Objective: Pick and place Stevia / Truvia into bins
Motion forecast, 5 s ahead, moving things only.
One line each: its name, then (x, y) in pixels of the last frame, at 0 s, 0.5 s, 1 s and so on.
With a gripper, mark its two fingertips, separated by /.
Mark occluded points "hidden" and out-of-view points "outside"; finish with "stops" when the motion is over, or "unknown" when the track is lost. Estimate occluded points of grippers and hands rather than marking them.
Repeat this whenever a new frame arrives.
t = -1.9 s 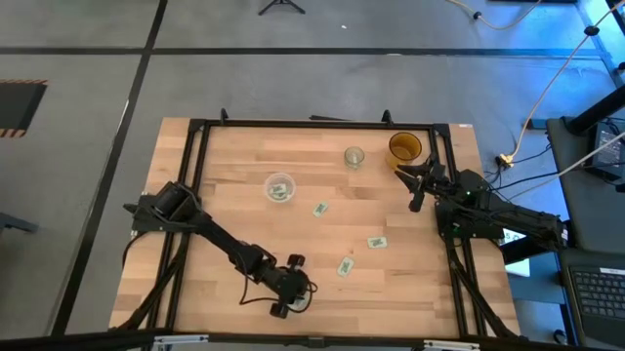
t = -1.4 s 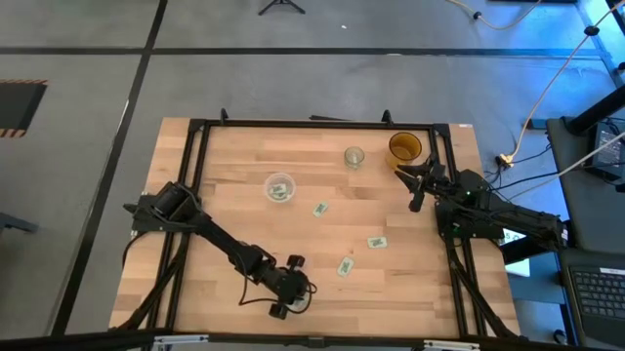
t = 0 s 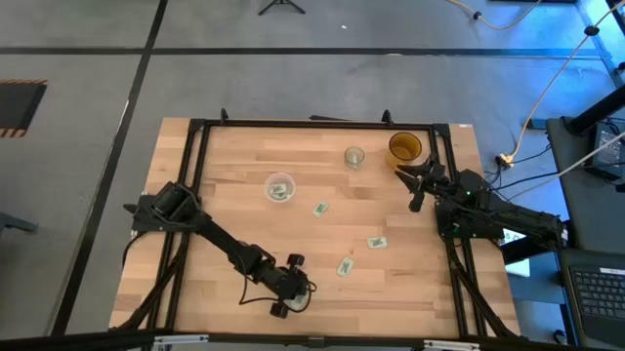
green sweetener packet: (298, 299) (291, 252) (283, 204) (280, 185) stops
robot's left gripper: (304, 294)/(304, 294) (300, 285)/(300, 285) (292, 219)/(292, 219) (275, 172)/(275, 172) (275, 176)/(275, 176) (280, 180)/(280, 180) (279, 175)/(283, 178) (276, 154)/(279, 158) (253, 147)/(256, 152) (246, 156)/(249, 161) (247, 161)/(250, 165)
robot's right gripper: (395, 172)/(397, 166) (395, 172)/(397, 166) (395, 172)/(397, 166) (395, 171)/(397, 166) (395, 171)/(397, 166) (395, 171)/(397, 166) (395, 171)/(397, 166) (404, 171)/(404, 166) (381, 173)/(381, 166) (332, 185)/(331, 178) (332, 210)/(327, 206)

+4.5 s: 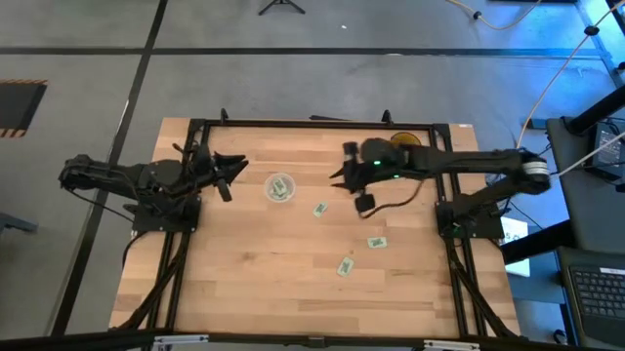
robot's left gripper: (246, 156)/(249, 161) (247, 161)/(250, 165) (247, 161)/(250, 166) (247, 163)/(250, 167) (246, 164)/(249, 168) (246, 164)/(249, 168) (246, 164)/(249, 168) (247, 164)/(250, 168) (253, 169)/(256, 173) stops
robot's right gripper: (332, 185)/(331, 178) (332, 210)/(327, 206) (330, 208)/(326, 204) (329, 212)/(324, 208) (330, 213)/(327, 210) (325, 212)/(322, 210) (327, 217)/(327, 216) (327, 220)/(327, 219) (319, 214)/(319, 214) stops

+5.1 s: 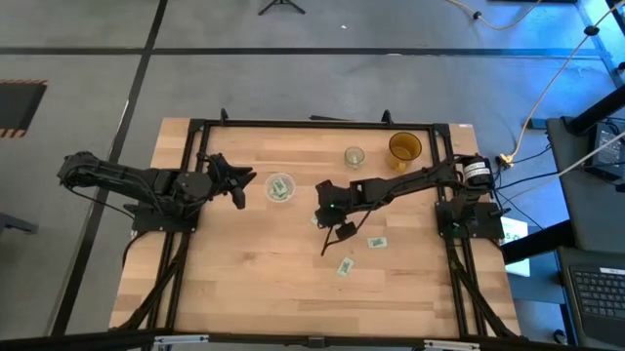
green sweetener packet: (318, 216) (318, 216) (318, 216) (318, 216) (318, 216) (318, 214) (312, 209) (301, 199) (275, 184) (277, 192) (277, 193)
robot's right gripper: (322, 219)/(319, 212) (322, 217)/(320, 211) (321, 216)/(319, 210) (321, 216)/(320, 210) (322, 220)/(320, 214) (324, 220)/(323, 215) (323, 217)/(323, 216) (295, 199)/(295, 197) (276, 187)/(275, 185) (280, 196)/(280, 194) (280, 194)/(280, 192)

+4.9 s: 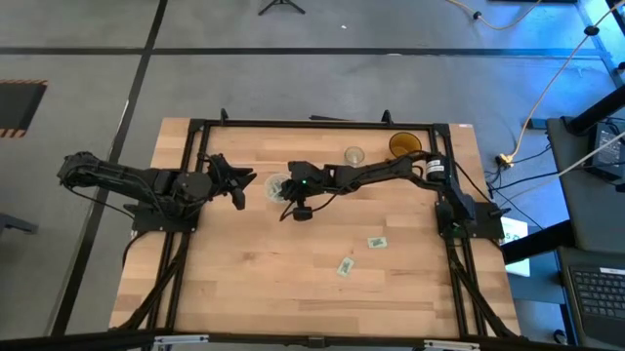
green sweetener packet: (377, 242) (377, 242) (377, 242) (377, 242) (377, 242) (377, 242) (377, 243) (377, 243) (371, 245) (336, 214) (291, 175)
robot's right gripper: (280, 196)/(280, 194) (282, 192)/(282, 186) (298, 191)/(297, 183) (365, 223)/(362, 217) (387, 245)/(385, 239) (383, 244)/(382, 238) (383, 245)/(382, 239) (384, 244)/(383, 240) (381, 242)/(380, 241) (327, 212)/(327, 211) (294, 173)/(294, 172)

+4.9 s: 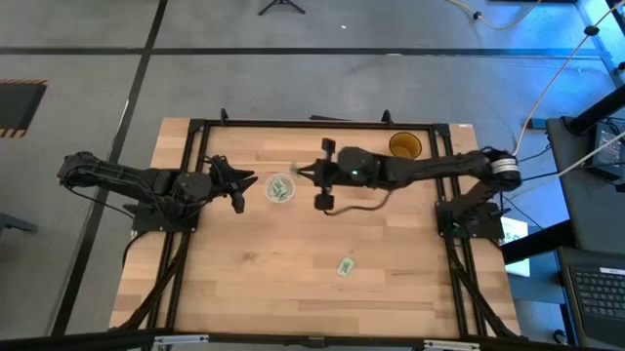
green sweetener packet: (295, 171) (279, 188) stops
robot's right gripper: (297, 173)/(298, 172) (282, 187)/(282, 186) (283, 193)/(283, 192) (284, 186)/(285, 184) (285, 187)/(285, 182) (323, 205)/(321, 200) (347, 241)/(343, 237) (352, 263)/(347, 260) (348, 262)/(343, 259) (351, 262)/(347, 259) (349, 260)/(348, 260)

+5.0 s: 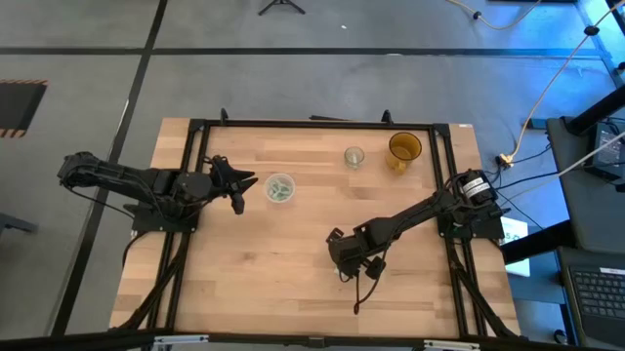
green sweetener packet: hidden hidden (294, 218) (277, 193) stops
robot's left gripper: (255, 173)/(258, 178) (255, 174)/(258, 179) (257, 187)/(258, 193) (256, 189)/(257, 195) (256, 189)/(257, 195) (256, 189)/(257, 195) (256, 189)/(257, 195) (231, 166)/(231, 172) (212, 152)/(213, 158) (222, 161)/(222, 167) (238, 174)/(238, 179)
robot's right gripper: (349, 260)/(348, 260) (339, 248)/(339, 248) (296, 209)/(296, 209) (280, 189)/(280, 189) (283, 186)/(283, 186) (283, 187)/(283, 187) (283, 189)/(283, 185) (303, 181)/(303, 176) (361, 176)/(361, 171) (396, 171)/(397, 165) (393, 178)/(393, 173)

